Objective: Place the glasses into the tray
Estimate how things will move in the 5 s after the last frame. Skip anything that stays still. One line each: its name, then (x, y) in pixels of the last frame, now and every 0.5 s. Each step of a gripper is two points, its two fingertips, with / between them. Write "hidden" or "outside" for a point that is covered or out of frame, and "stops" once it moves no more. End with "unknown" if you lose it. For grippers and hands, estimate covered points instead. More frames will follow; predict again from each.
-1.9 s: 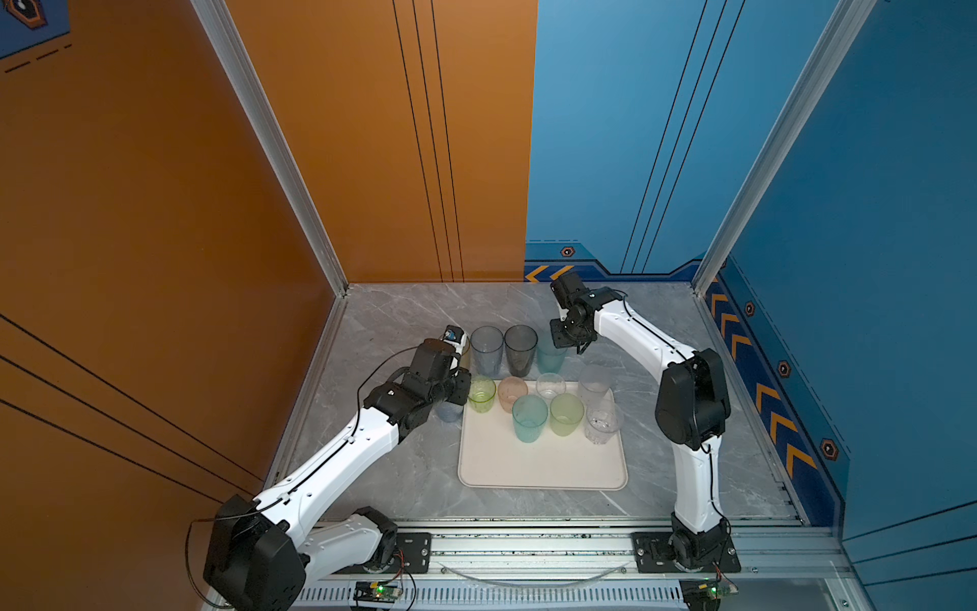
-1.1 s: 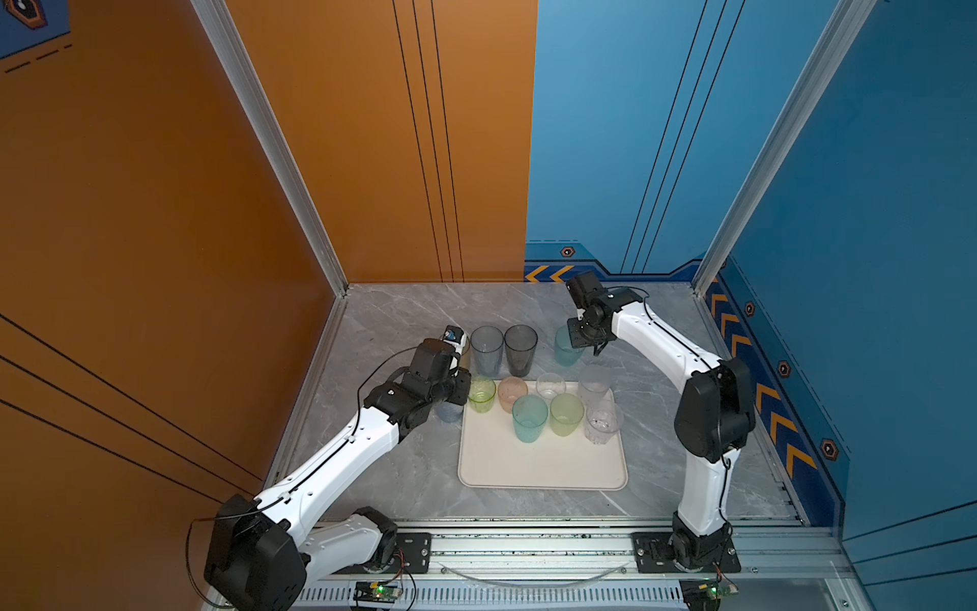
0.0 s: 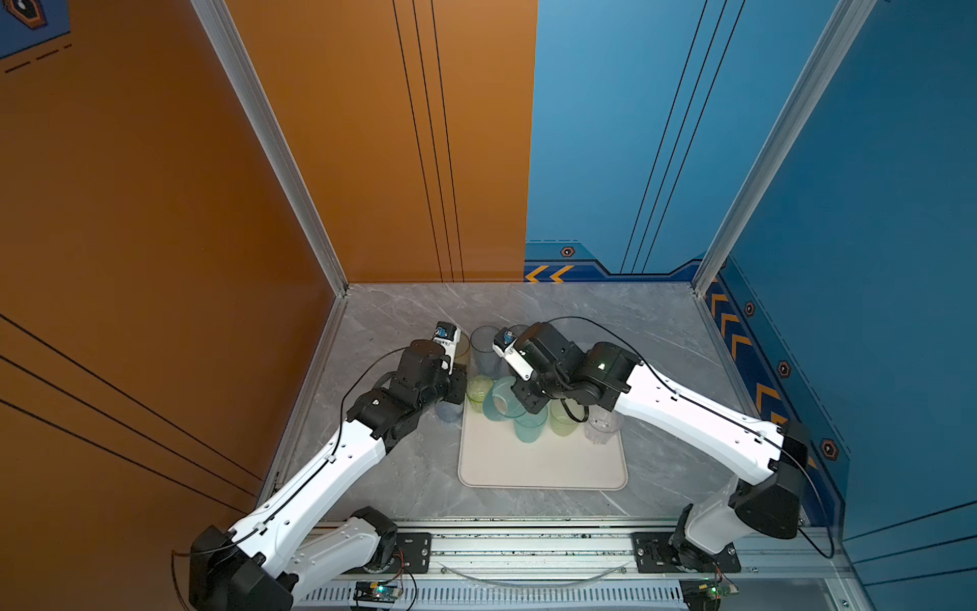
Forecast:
teal glass: (505, 399) (488, 414) (486, 420) stops
robot's left gripper: (458, 367)/(466, 369) (451, 365)/(461, 367) (446, 366)/(456, 368) (446, 365)/(455, 367) (446, 365)/(455, 367) (446, 366)/(456, 368) (446, 366)/(456, 368) (446, 367)/(456, 369) (442, 371)/(452, 373) (438, 375)/(448, 377) (423, 374)/(434, 376)
robot's right gripper: (519, 383)/(519, 383) (493, 397)/(494, 396) (497, 404)/(498, 403) (498, 404)/(498, 403) (499, 404)/(499, 404) (500, 404)/(500, 403) (500, 405)/(500, 405) (500, 403)/(500, 403) (498, 407)/(501, 403) (494, 400)/(501, 391) (521, 378)/(532, 369)

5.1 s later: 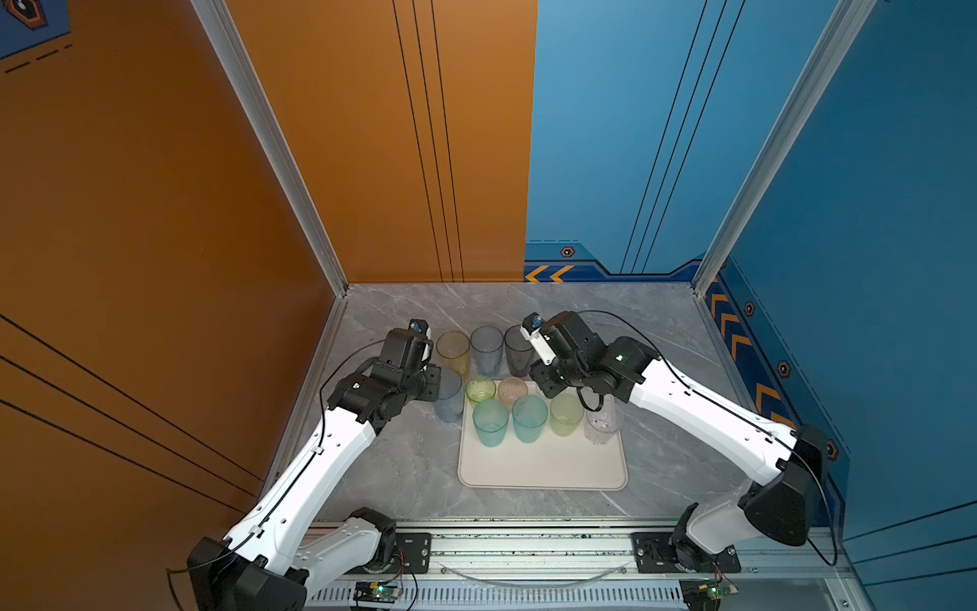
tall blue glass: (447, 396) (447, 396) (447, 396) (447, 396) (447, 396) (447, 394) (446, 390) (437, 382) (466, 395) (522, 423) (578, 450)
robot's left gripper: (423, 373)/(433, 375) (420, 379)/(430, 380) (423, 379)/(432, 380) (423, 379)/(431, 380) (424, 381)/(432, 381) (430, 381)/(432, 381) (429, 382)/(431, 382) (417, 378)/(419, 379) (438, 362)/(439, 363) (535, 392)/(536, 394) (590, 429)/(591, 431)
robot's right gripper: (532, 374)/(544, 366) (563, 378)/(577, 372) (568, 376)/(582, 371) (572, 376)/(586, 371) (572, 375)/(586, 371) (572, 376)/(586, 372) (570, 377)/(584, 372) (585, 377)/(600, 375) (634, 363)/(650, 366) (629, 363)/(645, 366) (644, 356)/(660, 360)

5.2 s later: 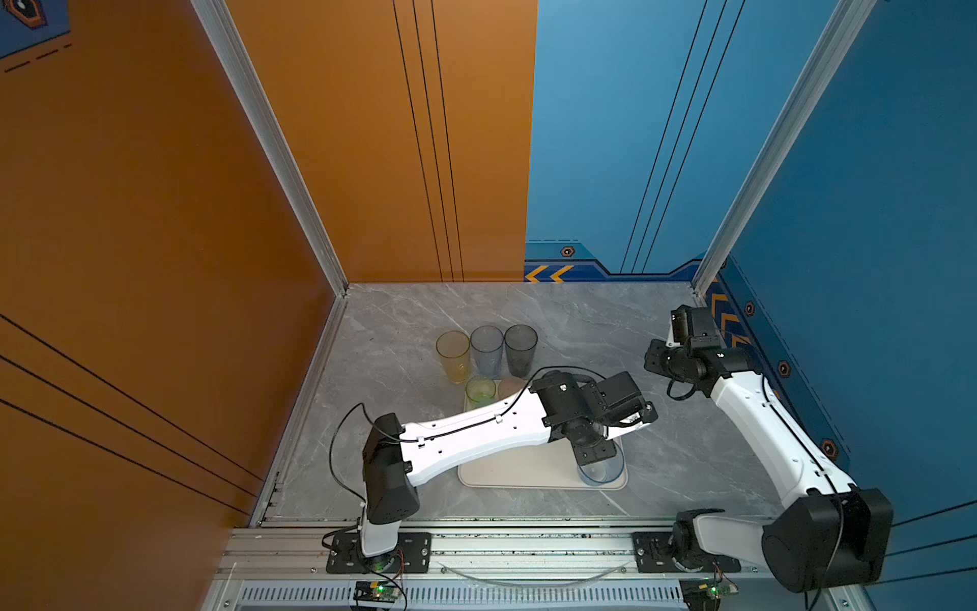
robot's left gripper: (597, 439)/(597, 441) (613, 436)/(613, 438) (611, 432)/(612, 434) (610, 432)/(610, 434) (608, 431)/(609, 435) (607, 427)/(611, 435) (606, 423)/(609, 431) (599, 405)/(603, 412) (539, 330)/(543, 335) (520, 324)/(525, 328) (513, 324)/(519, 328)

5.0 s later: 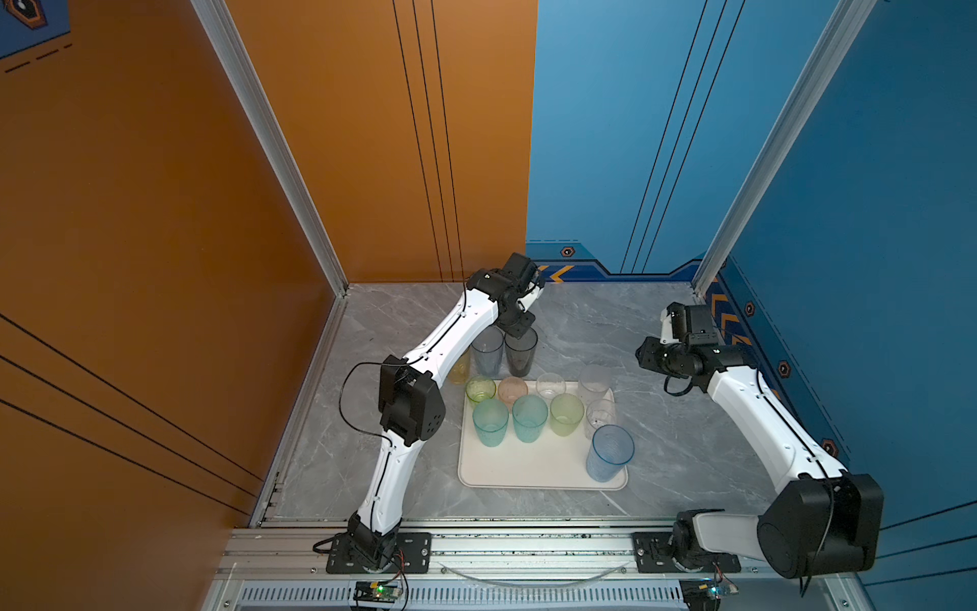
dark smoky glass: (521, 350) (521, 350) (521, 349) (522, 346) (523, 344) (529, 340) (535, 343) (533, 365) (542, 397) (556, 433) (565, 456)
robot's left gripper: (513, 324)/(519, 328) (510, 326)/(515, 330) (509, 327)/(513, 329) (511, 330)/(513, 331) (513, 328)/(514, 329) (519, 322)/(520, 323) (528, 303)/(530, 304) (524, 329)/(525, 330) (540, 397)/(541, 398) (555, 423)/(556, 425) (560, 431)/(560, 433)

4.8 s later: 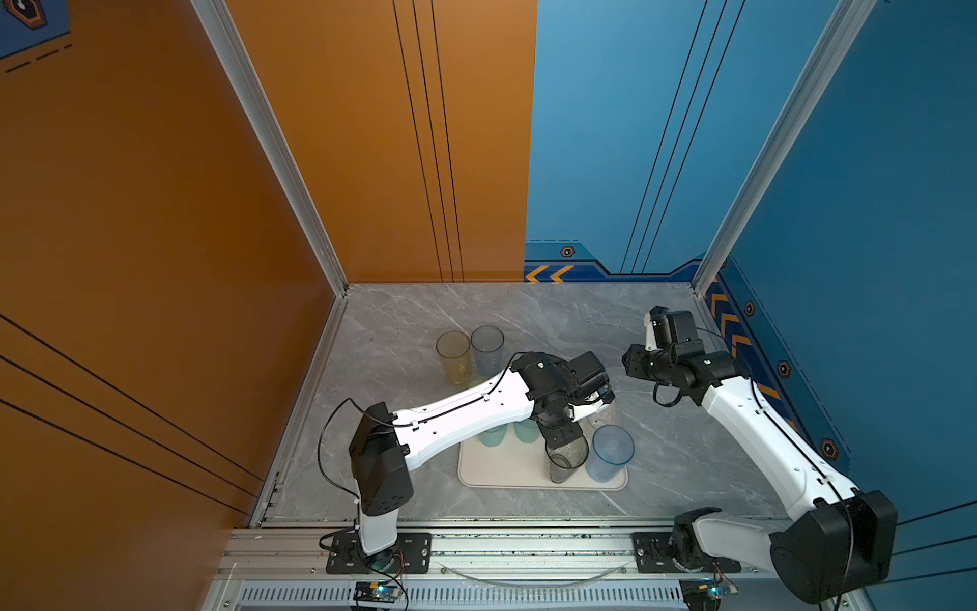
robot's left gripper: (560, 431)/(561, 432) (560, 424)/(561, 426) (562, 425)/(563, 426) (562, 423)/(563, 425) (563, 420)/(563, 422) (562, 420)/(563, 422) (563, 420)/(565, 424) (565, 413)/(568, 419) (536, 370)/(539, 374) (455, 347)/(461, 349) (428, 351)/(437, 353)
robot's right gripper: (625, 359)/(640, 362) (623, 362)/(637, 364) (622, 362)/(637, 364) (621, 361)/(636, 364) (621, 362)/(635, 364) (620, 360)/(635, 363) (617, 358)/(632, 360) (617, 358)/(632, 360) (614, 351)/(629, 353) (576, 341)/(592, 340) (539, 335)/(553, 332)

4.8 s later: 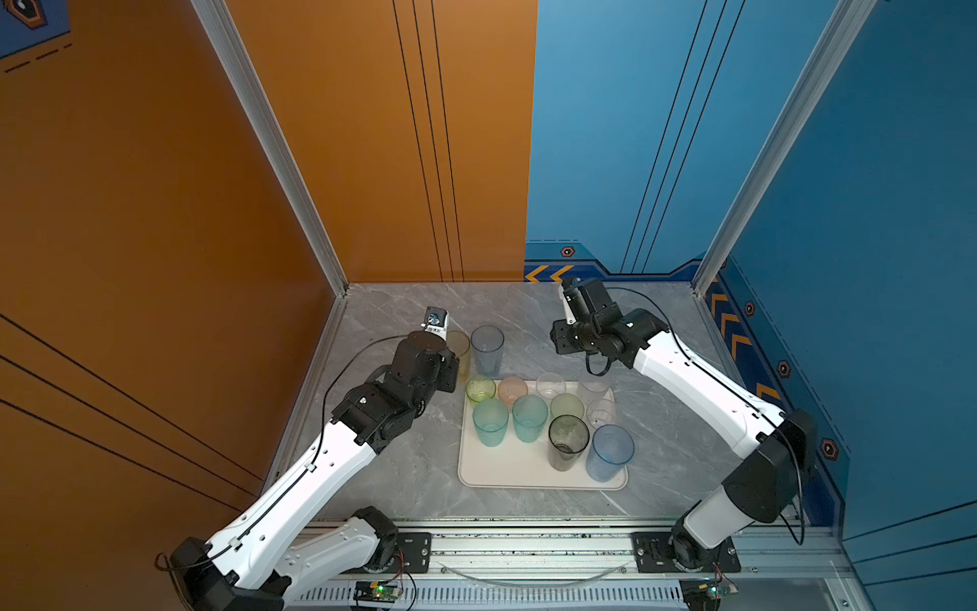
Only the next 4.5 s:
pale gray-blue glass: (487, 350) (487, 350) (487, 350) (487, 350) (488, 350) (490, 350) (489, 350) (490, 348) (499, 335) (518, 315)
robot's left gripper: (439, 349)/(447, 350) (413, 352)/(422, 353) (413, 354)/(421, 354) (413, 354)/(421, 354) stops
robot's right gripper: (553, 335)/(569, 333) (517, 340)/(529, 336) (502, 336)/(513, 333) (501, 336)/(511, 333) (498, 337)/(507, 335) (502, 336)/(508, 334) (503, 334)/(504, 334) (504, 334)/(505, 334) (512, 321)/(513, 320) (547, 309)/(548, 309)

